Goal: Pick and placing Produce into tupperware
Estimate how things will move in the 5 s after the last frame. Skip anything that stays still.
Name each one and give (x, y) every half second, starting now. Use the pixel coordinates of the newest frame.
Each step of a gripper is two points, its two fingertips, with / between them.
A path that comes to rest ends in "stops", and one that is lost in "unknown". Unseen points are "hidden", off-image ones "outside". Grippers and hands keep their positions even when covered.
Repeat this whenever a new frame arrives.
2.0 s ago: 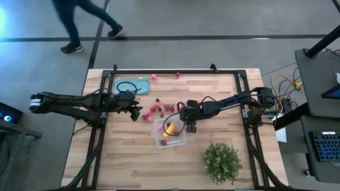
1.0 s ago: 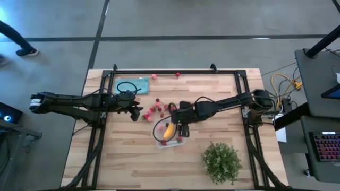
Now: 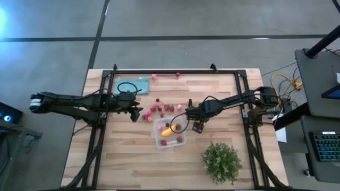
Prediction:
yellow toy lemon: hidden hidden hidden (183, 119) (172, 126) (174, 133) stops
robot's right gripper: (197, 124)/(201, 116) (195, 125)/(199, 117) (196, 124)/(199, 118) (179, 120)/(182, 114) (171, 133)/(172, 126) (171, 129)/(173, 120) (170, 113)/(175, 105) (180, 101)/(187, 95) (182, 108)/(189, 102) (179, 109)/(184, 102) (180, 112)/(182, 103)

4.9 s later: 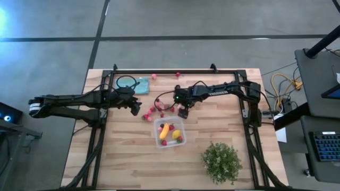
pink toy peach: (180, 107) (180, 107) (180, 107) (179, 107) hidden hidden hidden (177, 125) stops
robot's right gripper: (181, 112)/(184, 104) (178, 111)/(180, 103) (178, 111)/(180, 104) (178, 109)/(180, 105) (174, 106)/(176, 103) (173, 127)/(173, 123) (169, 122)/(172, 114) (173, 82)/(181, 80) (174, 80)/(181, 78) (176, 78)/(182, 77) (174, 74)/(180, 73)

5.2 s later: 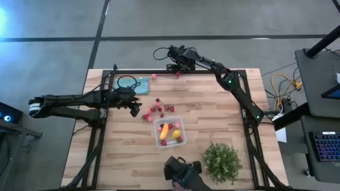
small red toy fruit: (177, 75) (177, 75) (177, 75) (177, 75) (177, 75) hidden hidden hidden hidden (171, 131) (171, 131)
robot's right gripper: (175, 72)/(181, 72) (174, 74)/(180, 73) (174, 75)/(180, 75) (175, 75)/(179, 74) (176, 76)/(179, 75) (174, 76)/(178, 75) (170, 97)/(172, 95) (169, 126)/(170, 123) (169, 127)/(172, 121) (170, 111)/(173, 104) (171, 111)/(175, 105)

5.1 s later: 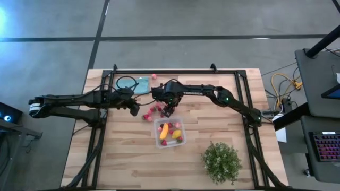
red toy strawberry: (172, 109) (172, 109) (172, 108) (173, 108) (173, 108) (174, 106) hidden hidden (170, 126) stops
robot's left gripper: (136, 101)/(140, 104) (137, 100)/(141, 104) (137, 100)/(141, 104) (138, 100)/(142, 103) (139, 99)/(143, 102) (139, 99)/(142, 103) (138, 100)/(141, 103) (137, 102)/(141, 106) (128, 100)/(131, 104) (126, 99)/(130, 102) (130, 100)/(134, 104)
robot's right gripper: (171, 111)/(175, 105) (170, 111)/(174, 105) (171, 111)/(174, 105) (170, 110)/(174, 105) (171, 110)/(173, 106) (171, 109)/(173, 105) (172, 131)/(174, 126) (168, 121)/(171, 113) (163, 108)/(166, 101) (165, 109)/(167, 101) (166, 111)/(168, 103)

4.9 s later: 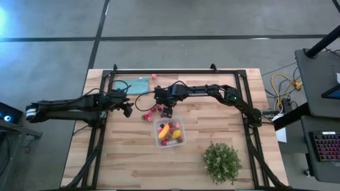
robot's left gripper: (130, 100)/(133, 103) (131, 101)/(134, 104) (131, 100)/(135, 104) (132, 101)/(135, 104) (132, 100)/(136, 104) (133, 101)/(136, 104) (134, 100)/(138, 104) (142, 94)/(145, 98) (151, 80)/(155, 82) (152, 78)/(156, 80) (150, 79)/(154, 80)
robot's right gripper: (166, 110)/(168, 103) (164, 111)/(166, 103) (166, 110)/(167, 105) (165, 108)/(166, 104) (169, 120)/(170, 116) (175, 130)/(176, 122) (161, 93)/(167, 87) (164, 85)/(171, 81) (179, 88)/(187, 84) (182, 91)/(191, 86) (182, 90)/(191, 85)

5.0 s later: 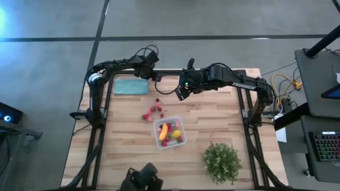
robot's left gripper: (150, 79)/(154, 80) (151, 75)/(155, 76) (151, 74)/(156, 76) (151, 76)/(156, 77) (152, 77)/(154, 78) (159, 85)/(161, 87) (162, 116)/(163, 119) (162, 125)/(164, 131) (156, 104)/(159, 111) (152, 96)/(156, 100) (154, 96)/(158, 100)
robot's right gripper: (182, 90)/(191, 85) (182, 90)/(191, 85) (183, 89)/(191, 84) (183, 89)/(191, 84) (183, 89)/(191, 84) (183, 89)/(191, 84) (186, 90)/(193, 83) (186, 90)/(193, 84) (186, 90)/(193, 84) (189, 92)/(196, 86) (189, 90)/(196, 84)

